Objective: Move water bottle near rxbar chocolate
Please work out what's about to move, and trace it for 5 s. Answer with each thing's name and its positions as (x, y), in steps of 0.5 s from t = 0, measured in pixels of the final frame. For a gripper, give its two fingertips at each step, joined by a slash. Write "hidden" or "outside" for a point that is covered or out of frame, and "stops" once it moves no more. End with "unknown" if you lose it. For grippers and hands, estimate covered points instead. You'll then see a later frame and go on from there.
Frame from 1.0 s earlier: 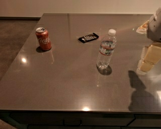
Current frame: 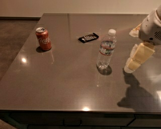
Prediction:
clear plastic water bottle: (106, 50) (106, 50) (106, 50) (106, 50) (106, 50) (107, 49) (108, 44) (108, 37) (107, 31) (103, 30) (99, 30)
robot gripper: (127, 71)/(130, 34) (113, 70)/(122, 37) (104, 69)/(115, 38) (100, 65)/(110, 40) (101, 60)/(108, 44) (102, 55)/(106, 45) (103, 49)/(107, 40) (103, 42)/(107, 33) (102, 34)/(106, 26) (98, 33)/(102, 26) (95, 32)/(99, 25)

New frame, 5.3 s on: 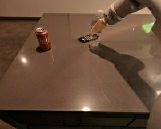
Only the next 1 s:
clear plastic water bottle: (97, 29) (95, 30) (94, 31)
robot gripper: (92, 31)/(96, 24) (90, 32)/(94, 26) (89, 33)/(93, 26)

